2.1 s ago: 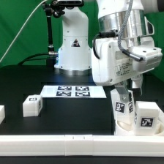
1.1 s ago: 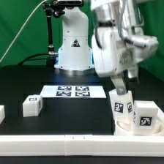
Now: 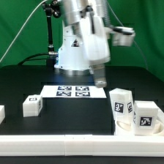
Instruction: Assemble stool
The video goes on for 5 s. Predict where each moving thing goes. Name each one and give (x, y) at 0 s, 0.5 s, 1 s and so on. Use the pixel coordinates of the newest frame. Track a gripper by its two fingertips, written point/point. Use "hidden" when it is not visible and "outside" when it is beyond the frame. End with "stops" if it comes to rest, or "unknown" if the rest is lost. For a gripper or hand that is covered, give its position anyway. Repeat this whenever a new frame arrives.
gripper: (100, 81)/(103, 86) (69, 87)/(73, 91) (63, 91)/(77, 95) (55, 92)/(81, 94) (49, 95)/(80, 95) (21, 98)/(49, 98) (20, 99)/(48, 99) (14, 102)/(41, 102) (17, 102)/(44, 101) (21, 101)/(47, 100) (19, 104)/(44, 103)

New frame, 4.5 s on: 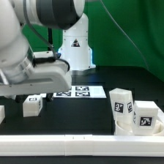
white tagged stool leg: (33, 105) (33, 105) (33, 105) (37, 101) (43, 96) (64, 84) (70, 80) (75, 76) (80, 73) (99, 71) (117, 72)
gripper: (21, 101)/(47, 100) (19, 104)/(44, 103) (19, 107)/(44, 106) (25, 107)/(37, 107) (32, 99)/(45, 99) (58, 84)/(72, 84) (56, 89)/(70, 90) (65, 71)/(79, 71) (72, 68)/(87, 69) (91, 65)/(105, 65) (106, 66)/(120, 65)

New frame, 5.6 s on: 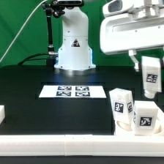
white tagged stool leg: (151, 76) (161, 79) (161, 86) (157, 89) (155, 94) (155, 95) (156, 98) (154, 101) (149, 102) (145, 103) (142, 104)
white tagged stool leg: (122, 108) (122, 108) (122, 108) (122, 108) (122, 108) (122, 108) (122, 108) (121, 108) (117, 109) (113, 109) (111, 109)
white tagged stool leg: (145, 119) (145, 119) (145, 119) (145, 119) (145, 119) (145, 119) (145, 119) (146, 118) (143, 118) (141, 119) (139, 119)
round white stool seat: (140, 129) (140, 129) (140, 129) (140, 129) (140, 129) (140, 129) (140, 129) (139, 129) (135, 129) (131, 129) (129, 130)
gripper: (144, 71)/(161, 69) (153, 72)/outside (155, 78)/outside (150, 80)/outside (146, 86)/(163, 85) (146, 87)/(163, 86) (148, 91)/outside (146, 93)/(162, 92) (145, 95)/(161, 94) (137, 96)/(153, 95) (135, 96)/(151, 95)

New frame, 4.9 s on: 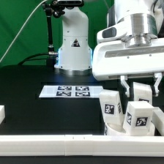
white tagged stool leg: (143, 104) (140, 105) (138, 105) (137, 106) stops
gripper: (135, 96)/(151, 95) (132, 96)/(157, 95) (128, 90)/(161, 88) (133, 85)/outside (133, 87)/outside (132, 86)/outside (132, 86)/outside (130, 88)/(157, 84) (135, 91)/(150, 86) (135, 94)/(147, 88) (135, 96)/(145, 91)

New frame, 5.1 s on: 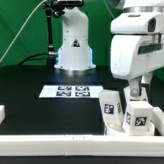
white tagged stool leg: (136, 105) (138, 105) (140, 105) (142, 105) (146, 106) (149, 106) (152, 106) (155, 107) (157, 108) stops
white tagged stool leg: (111, 109) (111, 109) (112, 109) (113, 109) (116, 109) (119, 108) (120, 107) (121, 106) (122, 105) stops
white tagged stool leg: (138, 119) (138, 119) (138, 119) (139, 119) (142, 118) (144, 118) (144, 118) (142, 117) (140, 116) stops
round white stool seat: (129, 130) (129, 130) (130, 130) (131, 130) (134, 129) (137, 129) (138, 128) (138, 128) stops
gripper: (137, 96)/(144, 92) (137, 95)/(144, 92) (134, 95)/(146, 93) (135, 93)/(152, 94) (140, 93)/(156, 94) (142, 93)/(156, 95) (149, 93)/(157, 95) (154, 92)/(155, 96) (155, 88)/(161, 93) (154, 85)/outside (150, 87)/outside

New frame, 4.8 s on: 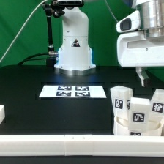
white tagged stool leg: (139, 116) (139, 116) (139, 116) (139, 116) (139, 116) (139, 116) (139, 116) (138, 116) (136, 117) (138, 117) (138, 117)
gripper: (151, 86)/outside (148, 87)/outside (150, 89)/outside (148, 90)/outside (155, 94)/outside (157, 97)/(163, 91) (156, 99)/(159, 93) (156, 98)/(158, 95) (149, 98)/(157, 96) (150, 98)/(163, 97) (148, 97)/outside

